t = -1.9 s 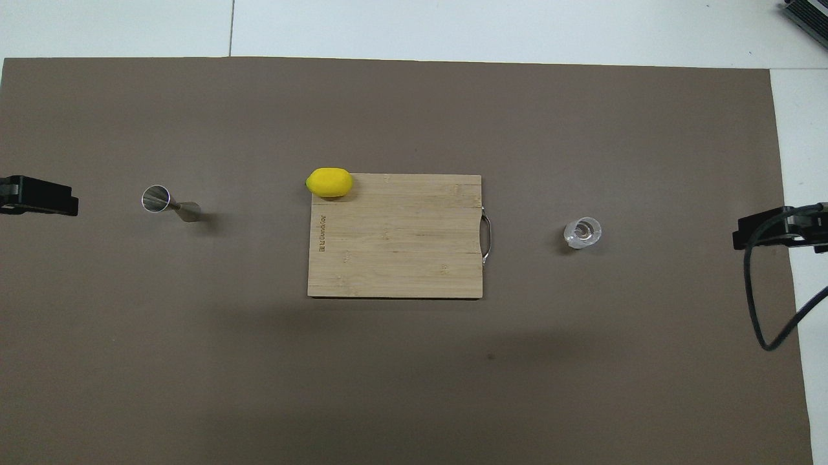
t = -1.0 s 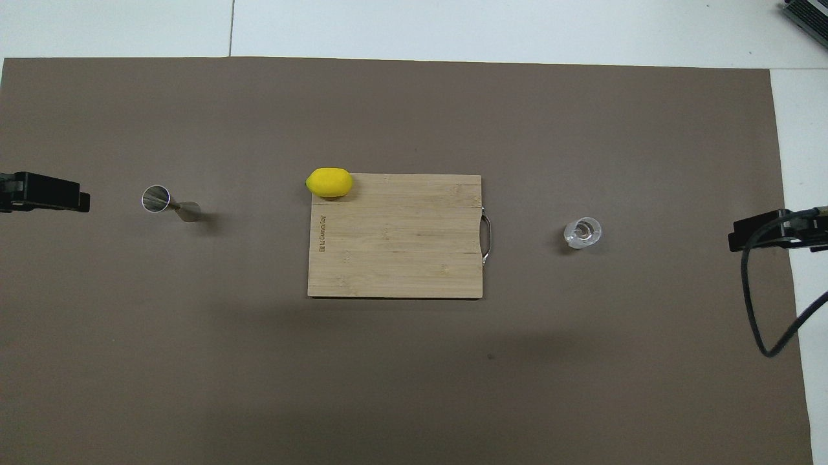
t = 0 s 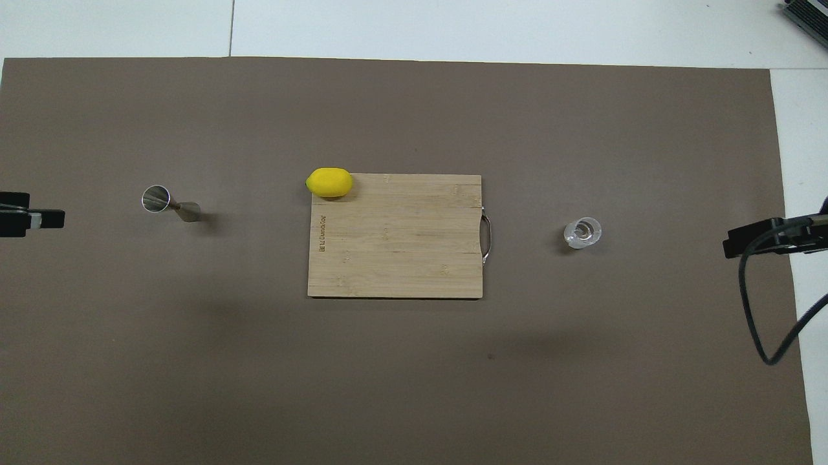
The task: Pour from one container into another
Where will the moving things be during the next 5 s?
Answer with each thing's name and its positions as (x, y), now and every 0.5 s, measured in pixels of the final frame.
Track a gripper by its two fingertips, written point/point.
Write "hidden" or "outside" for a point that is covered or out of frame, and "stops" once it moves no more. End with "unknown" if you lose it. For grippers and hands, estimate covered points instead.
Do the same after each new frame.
robot's left gripper: (66, 224)/(38, 205) (70, 215)/(56, 187) (99, 218)/(98, 181) (93, 231)/(93, 184) (127, 231)/(127, 187) (140, 220)/(138, 176) (156, 215)/(152, 168) (158, 216)/(153, 169) (161, 218)/(156, 172) (163, 216)/(158, 175) (165, 210)/(161, 181)
robot's right gripper: (808, 246)/(733, 249) (810, 260)/(736, 246) (723, 254)/(696, 200) (668, 223)/(667, 169) (631, 232)/(637, 184) (609, 248)/(612, 203) (591, 248)/(594, 204) (582, 253)/(584, 209) (580, 257)/(582, 214) (579, 255)/(581, 216) (574, 253)/(576, 217)

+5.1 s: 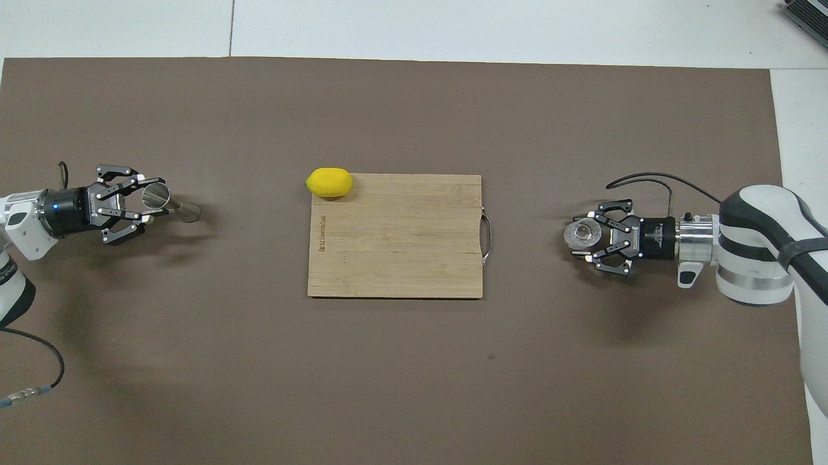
metal jigger: (169, 203) (169, 203) (194, 204) (245, 211) (291, 217) (336, 216) (378, 211) (399, 211) (408, 214) (416, 217) (420, 218)
small clear glass: (582, 234) (581, 236) (581, 224) (572, 205) (569, 194) (572, 192) (574, 189) (560, 189) (537, 192) (514, 196) (489, 200)
robot's left gripper: (165, 209)/(162, 182) (165, 208)/(162, 182) (185, 211)/(185, 183) (252, 215)/(255, 186) (283, 229)/(285, 200) (343, 227)/(343, 198) (384, 219)/(381, 191) (422, 222)/(417, 194) (428, 225)/(422, 197) (426, 229)/(419, 197) (419, 237)/(409, 188)
robot's right gripper: (573, 251)/(575, 219) (572, 245)/(573, 222) (572, 235)/(574, 211) (562, 216)/(565, 191) (554, 207)/(558, 180) (558, 207)/(562, 180) (559, 204)/(563, 177) (542, 206)/(545, 178) (520, 213)/(522, 184) (501, 211)/(503, 183) (476, 217)/(478, 188)

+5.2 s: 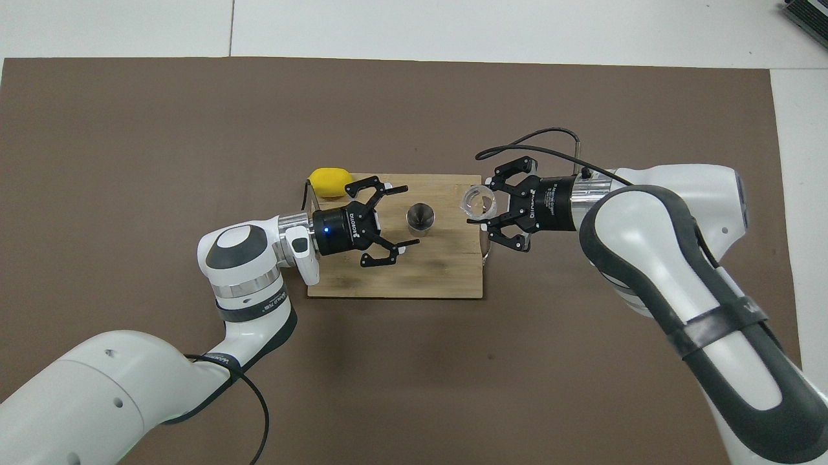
small clear glass: (477, 203) (464, 211) (459, 214) (449, 214) (448, 213) (448, 212) (449, 206) (445, 202) (440, 202) stops
robot's left gripper: (418, 236)/(407, 188) (412, 246)/(401, 199) (390, 247)/(378, 201) (331, 245)/(322, 197) (261, 260)/(254, 209) (222, 276)/(217, 224) (143, 287)/(147, 228) (81, 270)/(82, 213) (44, 269)/(32, 217) (11, 279)/outside outside
robot's right gripper: (471, 218)/(474, 190) (457, 225)/(460, 197) (452, 228)/(455, 200) (449, 227)/(452, 199) (444, 227)/(447, 199) (448, 223)/(450, 195) (452, 216)/(454, 187) (452, 210)/(454, 182) (443, 214)/(445, 186) (445, 218)/(445, 189) (448, 219)/(448, 191)

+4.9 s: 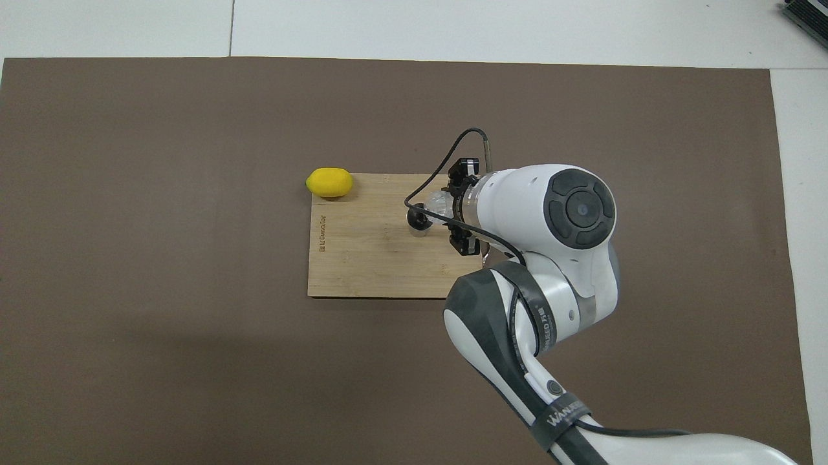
small clear glass: (440, 208) (437, 209) (437, 209) (431, 211) (427, 212) (472, 194) (531, 171) (583, 179) (603, 194) (607, 207) (591, 214)
robot's left gripper: outside (10, 265)/outside (76, 250)/(9, 238) (76, 247)/(5, 241) (73, 248)/(1, 243) (71, 250)/outside (56, 245)/outside (84, 241)/(17, 238) (94, 230)/(21, 230) stops
robot's right gripper: (448, 219)/(448, 190) (446, 221)/(445, 192) (446, 220)/(445, 192) (439, 222)/(439, 194) (432, 219)/(434, 190) (467, 193)/(471, 163) (525, 181)/(529, 152) (575, 198)/(579, 169) (590, 207)/(594, 180) (595, 217)/(598, 191) (579, 224)/(581, 199)

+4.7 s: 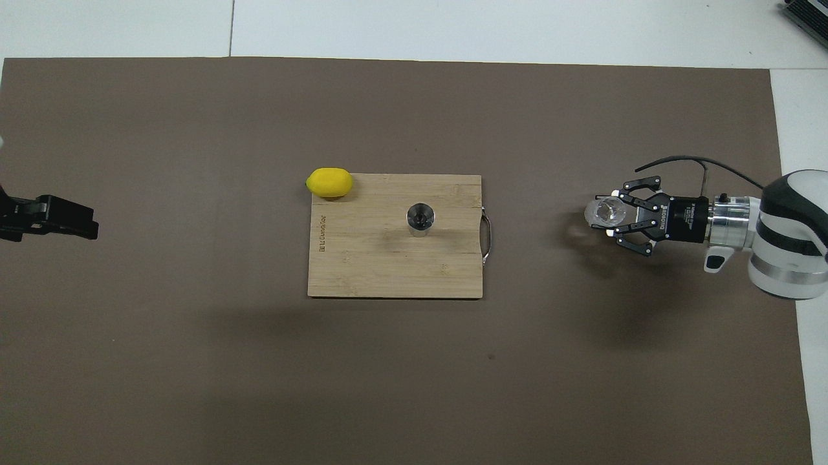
small clear glass: (604, 213) (579, 214) (570, 217) (576, 218) stops
robot's right gripper: (593, 222)/(597, 197) (567, 226)/(569, 201) (559, 227)/(562, 203) (561, 230)/(564, 206) (568, 229)/(571, 205) (569, 232)/(572, 208) (571, 238)/(575, 203) (573, 243)/(579, 199) (587, 247)/(591, 201) (634, 244)/(631, 193) (672, 233)/(636, 197)

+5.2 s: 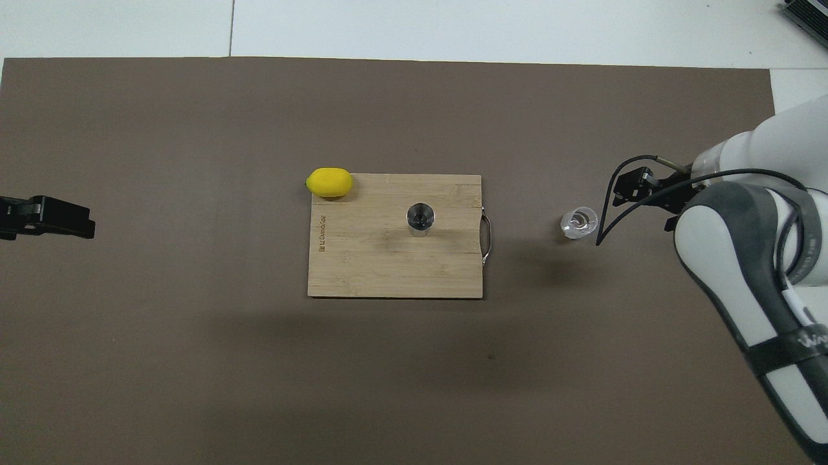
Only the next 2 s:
robot's right gripper: (667, 222)/(618, 199) (730, 209)/(666, 194) (783, 231)/(709, 214) (780, 224)/(707, 212) (809, 219)/(733, 210)

